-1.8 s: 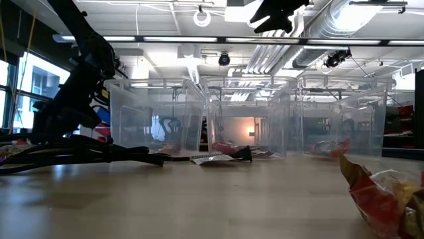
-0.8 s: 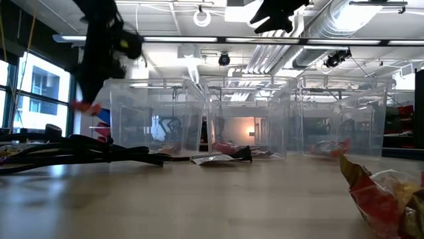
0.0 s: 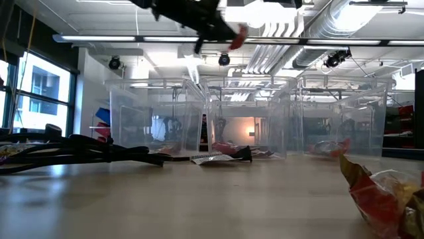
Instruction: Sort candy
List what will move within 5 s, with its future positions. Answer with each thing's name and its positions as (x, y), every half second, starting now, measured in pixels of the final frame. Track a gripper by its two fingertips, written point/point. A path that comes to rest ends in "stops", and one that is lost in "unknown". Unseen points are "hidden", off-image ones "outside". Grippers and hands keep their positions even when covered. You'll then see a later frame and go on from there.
orange candy packet: (238, 38) (273, 98) (301, 147) stops
small red candy packet: hidden hidden hidden hidden hidden hidden hidden (52, 138) (124, 117) (196, 96) (237, 121)
robot's left gripper: (236, 39)/(236, 39) (278, 61)/(279, 58) (263, 69)/(270, 57) (157, 58)/(167, 52) (50, 95)/(64, 96) (41, 123)/(56, 126) (26, 147)/(43, 151) (39, 141)/(40, 141) (92, 63)/(92, 63) (225, 47)/(225, 47) (231, 60)/(236, 49)
robot's right gripper: outside/(262, 1) outside/(264, 1) outside/(263, 3) (254, 6)/(259, 14) (246, 18)/(251, 26) (247, 17)/(251, 26) (247, 17)/(251, 26) (247, 18)/(251, 27) (247, 18)/(251, 27) (246, 10)/(250, 19) (247, 11)/(251, 21)

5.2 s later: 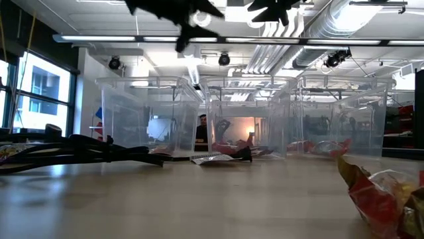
yellow candy packet: (9, 152) (9, 152) (9, 152) (8, 152) hidden hidden hidden (42, 142) (103, 25) (123, 69) (142, 113)
robot's left gripper: (220, 36)/(225, 19) (90, 38)/(95, 23) (38, 102)/(34, 98) (16, 157)/(20, 159) (57, 86)/(57, 84) (58, 105)/(59, 102) (56, 149)/(57, 147) (57, 147)/(58, 147) (105, 36)/(105, 35) (158, 85)/(159, 85) (161, 70)/(168, 64)
robot's right gripper: (247, 11)/(251, 21) (248, 15)/(252, 24) (249, 15)/(252, 24) (249, 16)/(253, 25) (250, 18)/(254, 27) (251, 21)/(255, 30) (252, 23)/(256, 32) (253, 24)/(257, 33) (253, 24)/(257, 33) (251, 19)/(254, 29) (251, 13)/(253, 23)

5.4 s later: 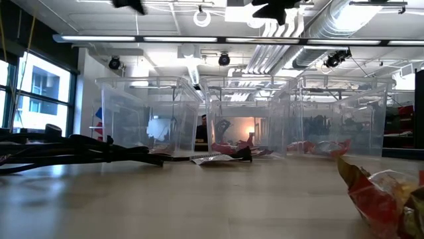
brown candy packet: (3, 159) (3, 159) (3, 159) hidden hidden (147, 40) (153, 92) (144, 147) stops
orange candy packet: hidden hidden hidden hidden (1, 161) (1, 155) (1, 155) (1, 155) (1, 155) (63, 104) (139, 39)
robot's left gripper: (146, 15)/outside (47, 75)/outside (11, 121)/outside (6, 186)/outside (22, 145)/(22, 145) (158, 19)/(158, 19) (157, 73)/(157, 72) (132, 39)/(123, 11) (40, 79)/outside outside (83, 67)/(83, 67)
robot's right gripper: (251, 5)/(251, 17) outside outside outside outside outside outside outside outside outside outside

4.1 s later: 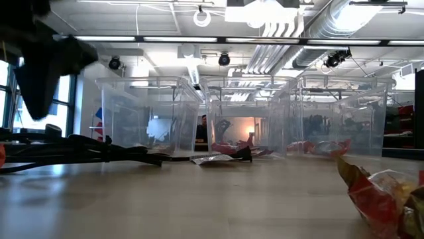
orange candy packet: (1, 155) (78, 91) (155, 26) hidden hidden hidden (330, 67) (344, 133) (347, 147) stops
robot's left gripper: (38, 119)/outside outside (123, 33)/(123, 33) (212, 0)/(212, 0) outside outside (157, 9)/outside outside outside outside outside
robot's right gripper: outside outside outside outside outside (278, 1)/(278, 2) (331, 73)/(335, 73) (312, 70)/(327, 77) outside/(339, 23) outside outside

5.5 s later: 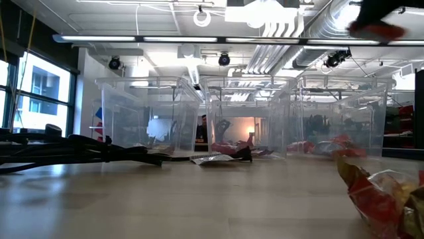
orange candy packet: (377, 31) (334, 76) (314, 147) stops
red and gold candy packet: (390, 202) (390, 202) (390, 202) (390, 202) (379, 197) (326, 115) (272, 2) hidden hidden hidden hidden
robot's right gripper: (359, 36)/(361, 38) (319, 61)/(324, 61) (299, 39)/(309, 52) outside/(348, 50) outside/(360, 175) (369, 146)/(366, 147) outside outside outside outside outside

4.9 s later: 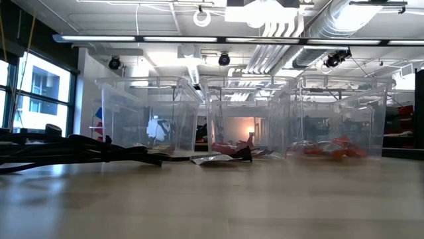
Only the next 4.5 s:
red and gold candy packet: hidden (158, 76) (148, 144) stops
red candy packet: hidden hidden hidden hidden hidden (395, 52) (290, 25) (236, 116) (230, 141) (232, 141)
robot's left gripper: outside (161, 70)/(162, 69) (164, 70)/(171, 59) outside outside outside outside outside outside (70, 67)/(16, 23)
robot's right gripper: outside outside outside/(252, 1) outside outside outside (290, 12)/(290, 12) (238, 60)/(246, 64) (248, 38)/(258, 45) (259, 36)/(268, 44)

